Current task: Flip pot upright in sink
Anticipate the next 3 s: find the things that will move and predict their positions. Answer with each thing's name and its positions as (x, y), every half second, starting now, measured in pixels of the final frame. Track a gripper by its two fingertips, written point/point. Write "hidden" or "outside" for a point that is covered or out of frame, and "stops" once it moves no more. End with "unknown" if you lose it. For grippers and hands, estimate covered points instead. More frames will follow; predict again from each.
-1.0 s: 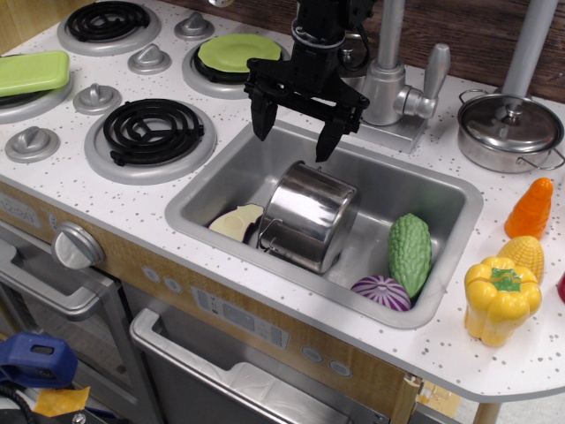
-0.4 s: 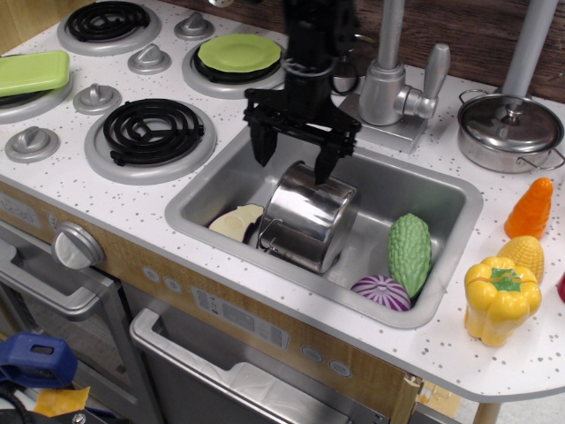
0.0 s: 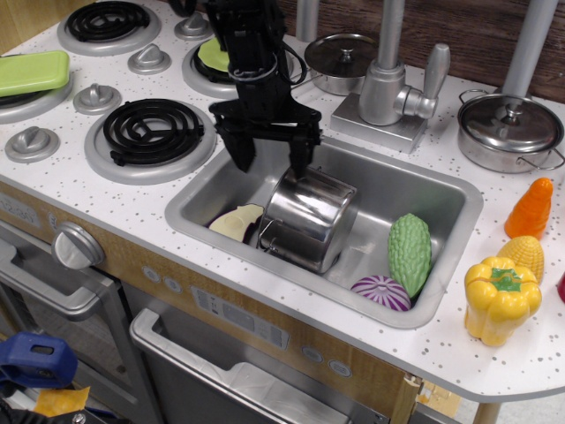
steel pot: (308, 217) (308, 217) (306, 217) (306, 217) (306, 217) (309, 221) (279, 217)
black robot gripper: (245, 170)/(299, 177) (256, 189)/(303, 169) (266, 196)/(297, 162) (280, 208)/(311, 182) (298, 201)/(328, 183) (320, 196)/(335, 188) (310, 207)/(326, 206)

